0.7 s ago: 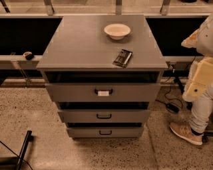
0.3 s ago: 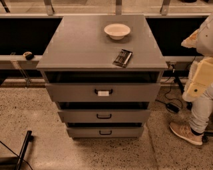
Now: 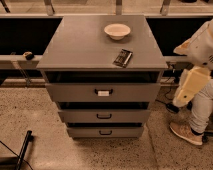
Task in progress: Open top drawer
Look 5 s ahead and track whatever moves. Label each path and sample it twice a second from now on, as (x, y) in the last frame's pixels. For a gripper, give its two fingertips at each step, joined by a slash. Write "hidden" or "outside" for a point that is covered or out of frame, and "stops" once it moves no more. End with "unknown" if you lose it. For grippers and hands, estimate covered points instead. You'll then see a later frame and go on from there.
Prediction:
gray drawer with white-tagged handle: (103, 87) (103, 87) (103, 87) (103, 87) (103, 87) (103, 87) (103, 87) (103, 89) (103, 93) (103, 95) (103, 98)
robot gripper with cream fingers: (174, 51)/(176, 105) (161, 69)/(163, 121) (146, 80)/(151, 128) (132, 83)/(138, 126) (126, 78)/(131, 118) (126, 79)/(130, 115) (126, 81)/(129, 109) (126, 84)/(129, 107) (127, 92)/(131, 112) (128, 97)/(132, 123) (128, 103)/(134, 130)

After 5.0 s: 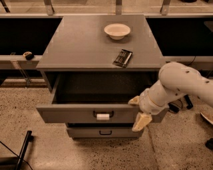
gray drawer with white-tagged handle: (103, 98) (103, 103) (103, 105) (103, 105) (103, 105) (103, 105) (103, 105) (102, 107) (102, 110) (102, 114) (102, 115)
robot gripper with cream fingers: (128, 103)/(134, 130) (132, 103)/(143, 143) (132, 103)/(142, 137) (130, 101)/(136, 121) (128, 100)/(129, 106) (125, 106)/(126, 111) (121, 112)/(122, 115) (118, 118)/(119, 121) (120, 125)/(122, 127) (124, 130)/(126, 133) (129, 126)/(131, 132)

